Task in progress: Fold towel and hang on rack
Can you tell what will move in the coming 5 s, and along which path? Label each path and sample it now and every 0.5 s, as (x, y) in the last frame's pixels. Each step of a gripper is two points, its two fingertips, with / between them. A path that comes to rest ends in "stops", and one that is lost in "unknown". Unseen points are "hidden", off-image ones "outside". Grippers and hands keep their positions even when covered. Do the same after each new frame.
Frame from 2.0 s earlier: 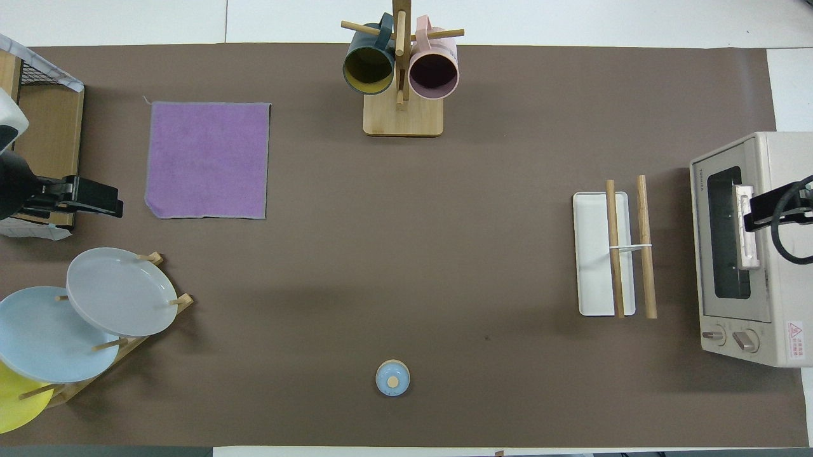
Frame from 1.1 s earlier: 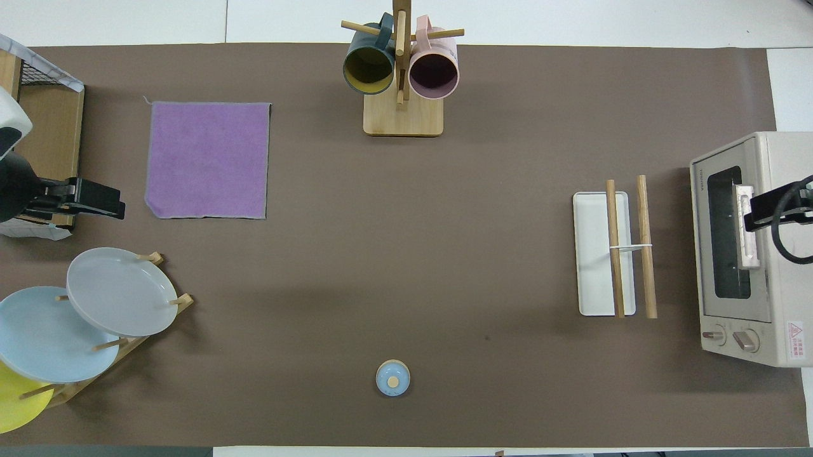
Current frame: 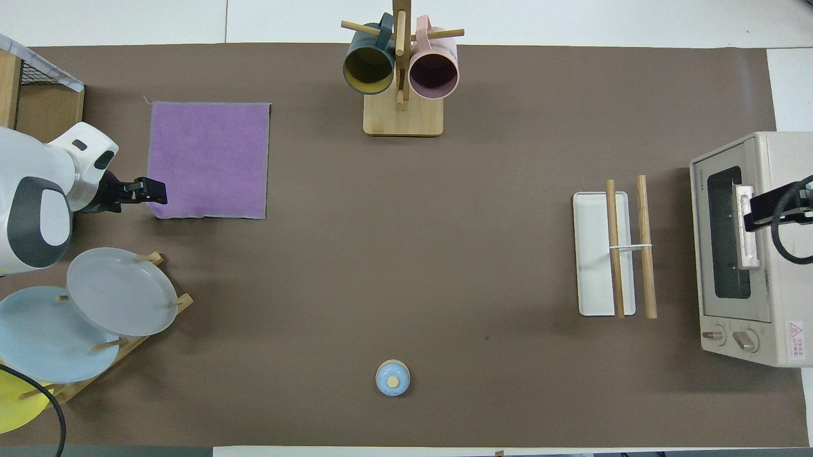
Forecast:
purple and grey towel: (208, 160) (208, 160) (208, 160) (208, 160) (208, 160) (206, 159) (246, 166) stops
robot's left gripper: (162, 197)/(118, 205) (165, 206)/(129, 215) (157, 211)/(143, 215) (150, 211)/(149, 211) (148, 202)/(147, 202) (160, 185)/(160, 185) (246, 209)/(245, 208) (262, 224)/(244, 217) (255, 202)/(209, 192) (231, 189)/(191, 188) (243, 192)/(206, 192)

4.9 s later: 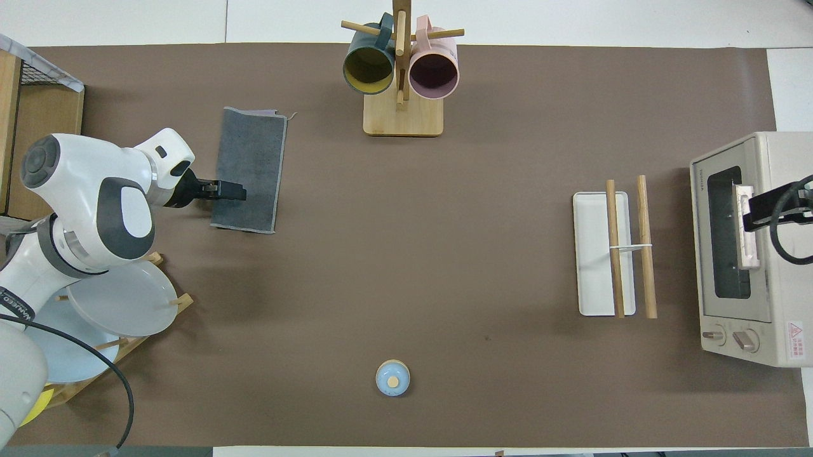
purple and grey towel: (250, 170) (250, 170) (250, 170) (248, 167) (259, 179) (280, 182) (366, 212) (435, 206) (452, 209) stops
robot's left gripper: (242, 192)/(206, 192) (240, 194)/(215, 193) (237, 197)/(223, 197) (229, 192)/(227, 192) (238, 170)/(236, 171) (292, 170)/(291, 173) (354, 194)/(353, 197) (430, 202)/(430, 206) (440, 206)/(441, 209) stops
robot's right gripper: outside/(755, 223) outside/(755, 223) outside/(755, 223) outside/(755, 223) outside/(755, 223) (809, 226)/(736, 223) (673, 244)/(629, 226) (575, 265)/(552, 210) (547, 273)/(532, 211) (518, 263)/(507, 199) (482, 233)/(475, 168)

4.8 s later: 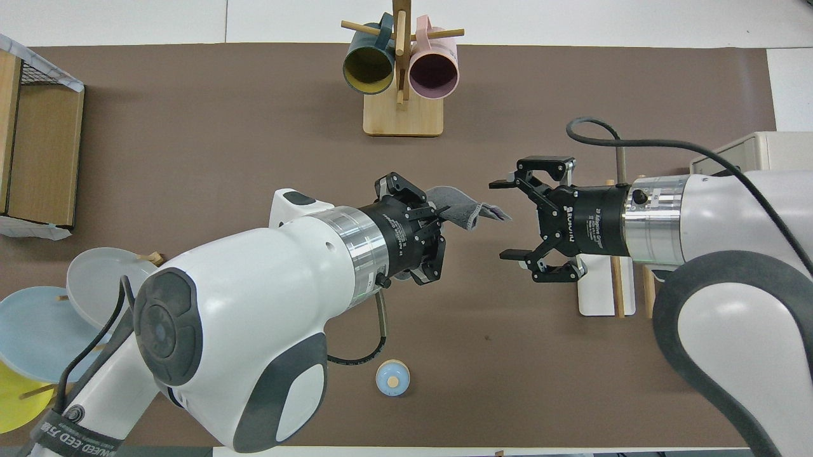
purple and grey towel: (452, 211) (452, 211) (452, 209) (451, 207) (475, 234) (552, 261) (595, 269) (629, 256) (640, 253) (630, 254) (620, 255)
robot's left gripper: (444, 209)/(445, 212) (444, 208)/(445, 211) (444, 208)/(445, 211) (439, 197)/(449, 222) (394, 160)/(412, 226) (281, 128)/(278, 191) (221, 137)/(195, 188) (162, 161)/(104, 180) (145, 189)/(80, 196) (149, 196)/(83, 198) (147, 196)/(80, 197)
robot's right gripper: (501, 244)/(492, 180) (461, 216)/(457, 181) (458, 199)/(458, 198) (456, 206)/(456, 205) (512, 234)/(511, 233) (587, 252)/(586, 251) (631, 259)/(630, 259) (674, 242)/(673, 242) (692, 241)/(691, 241) (699, 242)/(686, 245) (726, 237)/(674, 248)

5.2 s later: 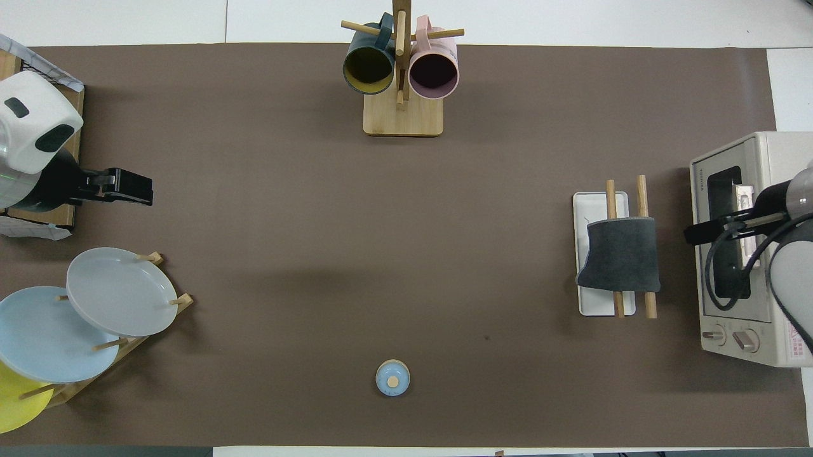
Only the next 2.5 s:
robot's right gripper: (747, 223)/(691, 236) outside/(748, 224) (765, 221)/(698, 236) (777, 216)/(707, 226) stops

